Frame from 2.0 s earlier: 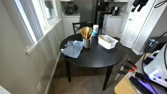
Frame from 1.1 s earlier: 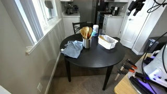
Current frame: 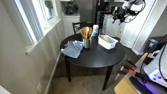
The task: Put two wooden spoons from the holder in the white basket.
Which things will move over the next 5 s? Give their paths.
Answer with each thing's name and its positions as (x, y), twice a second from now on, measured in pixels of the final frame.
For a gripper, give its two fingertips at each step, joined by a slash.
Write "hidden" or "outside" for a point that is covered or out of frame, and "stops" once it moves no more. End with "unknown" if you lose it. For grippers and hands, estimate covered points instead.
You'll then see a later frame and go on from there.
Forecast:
gripper: (118, 25)/(113, 24) (111, 24)/(106, 22) (110, 24)/(105, 22) (107, 24)/(102, 23) (101, 28)/(96, 26) (97, 29)/(93, 28) (95, 28)/(91, 28) (94, 28)/(91, 29) (94, 28)/(90, 28) (93, 28)/(89, 28) (92, 28)/(89, 29)

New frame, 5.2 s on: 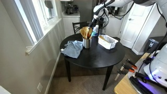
wooden spoon: (86, 36) (87, 36) (87, 36) (87, 36) (86, 36) (86, 34) (86, 29) (87, 24) (89, 22) (93, 22) (97, 23)
slotted wooden spoon: (88, 37) (88, 37) (88, 37) (88, 37) (88, 36) (88, 34) (88, 29) (89, 25) (92, 22) (95, 23) (100, 24)
gripper: (92, 29)/(89, 29) (91, 29)/(87, 29) (90, 29)/(86, 29) (90, 29)/(88, 29) (89, 29)/(89, 29) (89, 28)/(89, 28) (89, 19)/(89, 19) (89, 16)/(89, 17) (92, 13)/(91, 13) (94, 14)/(94, 14) (98, 14)/(98, 14)

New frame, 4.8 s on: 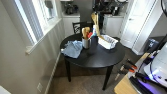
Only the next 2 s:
wooden spoon: (96, 23) (100, 24) (102, 31) (106, 34) (106, 34)
slotted wooden spoon: (98, 24) (102, 24) (104, 31) (108, 34) (108, 34)
gripper: (97, 14)/(96, 15) (99, 15)/(99, 16) (100, 23)/(99, 24) (102, 26)/(102, 26) (102, 26)/(102, 27)

